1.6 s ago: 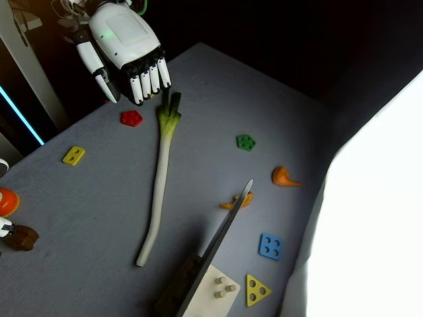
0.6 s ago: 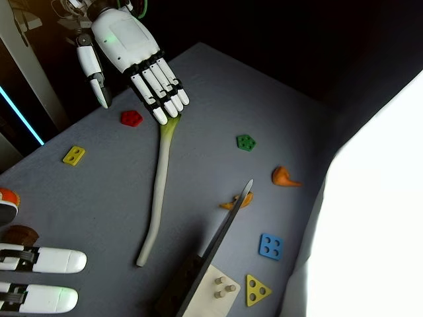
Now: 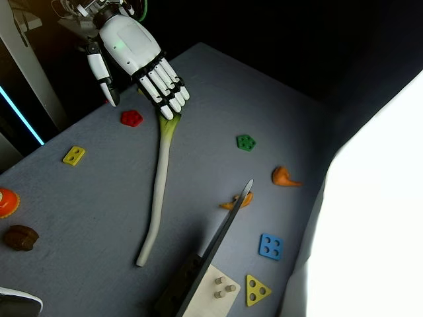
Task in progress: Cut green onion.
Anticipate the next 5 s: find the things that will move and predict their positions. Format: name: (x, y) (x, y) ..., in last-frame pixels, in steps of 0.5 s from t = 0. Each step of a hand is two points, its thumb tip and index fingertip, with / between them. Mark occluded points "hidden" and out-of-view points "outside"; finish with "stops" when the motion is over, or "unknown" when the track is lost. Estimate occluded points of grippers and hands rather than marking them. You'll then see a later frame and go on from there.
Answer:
large kitchen knife: (209, 256) (209, 256) (209, 256) (209, 256) (209, 256) (209, 256) (209, 256) (208, 256) (203, 255) (196, 252) (201, 248)
wooden peg board: (198, 291) (198, 291) (198, 291) (198, 291) (198, 291) (198, 291) (198, 291) (198, 291) (196, 290) (189, 286) (193, 289)
right robot hand: (114, 106)/(170, 119) (111, 110)/(164, 122) (108, 114)/(158, 125) (101, 120)/(150, 133) (106, 121)/(153, 134) (108, 119)/(153, 134) (109, 119)/(153, 134) (108, 120)/(153, 134) (107, 120)/(152, 134) (106, 121)/(152, 135) (112, 126)/(158, 138)

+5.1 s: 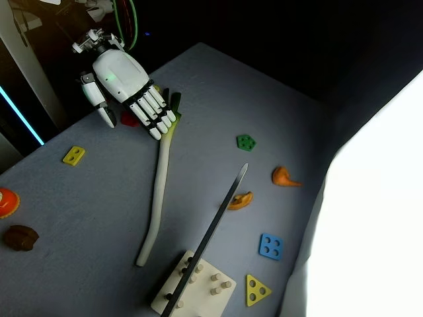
large kitchen knife: (202, 248) (184, 248) (167, 248) (150, 227) (134, 200) (140, 201) (144, 194) (144, 192) (136, 201) (127, 212) (121, 223)
left robot hand: outside outside outside outside (73, 281)/(111, 279) (87, 267)/(123, 270) (98, 250)/(130, 256) (96, 247)/(127, 253) (85, 262)/(115, 267) (70, 284)/(103, 285) (56, 307)/(96, 303)
right robot hand: (113, 127)/(159, 139) (117, 127)/(162, 138) (121, 127)/(165, 137) stops

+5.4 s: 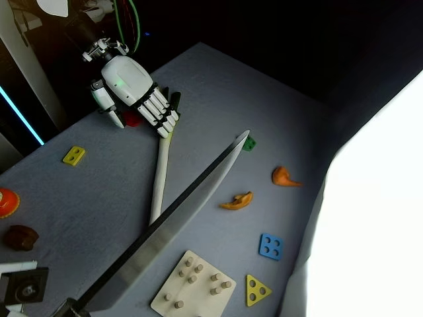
large kitchen knife: (154, 240) (180, 250) (200, 253) (200, 254) (201, 256) (207, 258) (213, 260) stops
wooden peg board: (194, 289) (194, 289) (194, 289) (193, 289) (195, 290) (199, 292) (202, 294) stops
right robot hand: (123, 127)/(165, 137) (132, 127)/(175, 137) (136, 129)/(181, 142) (139, 129)/(183, 148) (135, 129)/(179, 151) (135, 129)/(179, 151) (135, 128)/(178, 151) (134, 128)/(178, 151) stops

